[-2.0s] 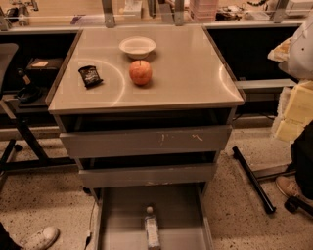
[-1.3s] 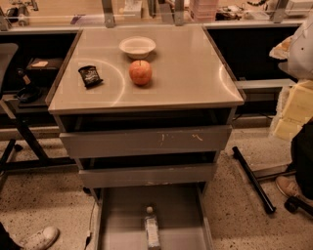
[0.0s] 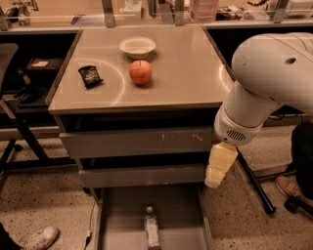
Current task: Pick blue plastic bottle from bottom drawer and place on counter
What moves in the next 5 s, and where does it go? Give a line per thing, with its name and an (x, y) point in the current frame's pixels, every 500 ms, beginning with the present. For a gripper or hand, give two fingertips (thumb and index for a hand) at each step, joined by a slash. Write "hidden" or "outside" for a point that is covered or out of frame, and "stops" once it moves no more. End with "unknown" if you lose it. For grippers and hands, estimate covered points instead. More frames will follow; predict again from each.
robot gripper: (211, 185)/(225, 129) (201, 197)/(222, 145) (185, 210)/(211, 165) (174, 218)/(204, 178) (169, 223)/(201, 184) (159, 229)/(196, 194) (150, 235)/(191, 205) (148, 237)/(189, 208) (141, 244)/(182, 220) (136, 246)/(179, 225) (133, 244)/(175, 224)

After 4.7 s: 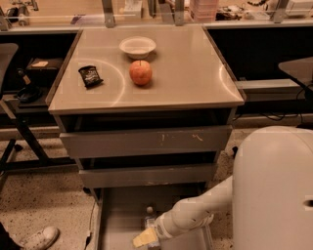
clear plastic bottle with blue label: (152, 230) (152, 230) (152, 230) (152, 230) (152, 230) (152, 230) (152, 230) (152, 230) (151, 230) (145, 230) (141, 233)
robot gripper: (134, 244)/(177, 223) (132, 245)/(174, 225) (130, 244)/(172, 226) (129, 242)/(170, 226) (128, 240)/(169, 227) (130, 238)/(169, 226) (129, 237)/(167, 227) (128, 236)/(164, 228) (130, 237)/(161, 229) (135, 235)/(152, 231) (135, 237)/(148, 234)
human hand: outside outside outside outside (0, 213)/(11, 197) (2, 217)/(18, 200) (2, 213)/(16, 204) (1, 208)/(12, 208) outside outside outside

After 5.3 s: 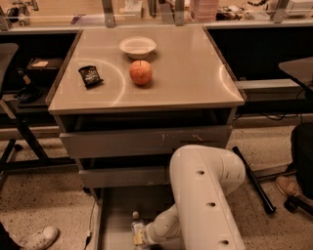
clear plastic bottle with blue label: (139, 236) (144, 238) (145, 239) (153, 235) (163, 229) (171, 226) (172, 222) (186, 215) (200, 201) (202, 196) (204, 194)
robot gripper: (134, 240)/(146, 236) (138, 244)/(151, 240) (139, 245)/(153, 241) (147, 242)/(161, 238) (156, 239)/(171, 236) (162, 236)/(179, 233) (162, 231)/(181, 229) (176, 224)/(196, 223) (189, 211)/(210, 210) (190, 205)/(213, 205) (192, 203)/(215, 202)

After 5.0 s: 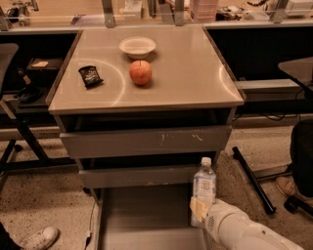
clear plastic bottle with blue label: (204, 194) (209, 181) (216, 167) (220, 155) (220, 142) (222, 117) (220, 99) (208, 90) (198, 79) (207, 65) (203, 62)
robot gripper: (192, 203)/(215, 202) (196, 190)/(222, 190) (202, 178)/(229, 177) (205, 166)/(233, 166) (205, 153)/(233, 154) (208, 128)/(236, 129) (206, 110)/(234, 111) (195, 100)/(221, 101) (184, 88)/(210, 89) (194, 73)/(219, 75) (191, 69)/(215, 71)

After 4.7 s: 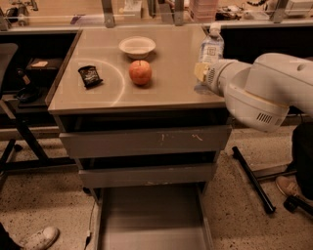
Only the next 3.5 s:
clear plastic bottle with blue label: (209, 61) (200, 63) (195, 61) (191, 57) (190, 55) (189, 56) (199, 63) (210, 70)
robot gripper: (197, 69)/(222, 71) (188, 69)/(212, 70) (182, 64)/(206, 66) (179, 58)/(202, 59) (177, 55)/(200, 57) (176, 55)/(201, 57) (167, 53)/(212, 59) (162, 49)/(224, 58)

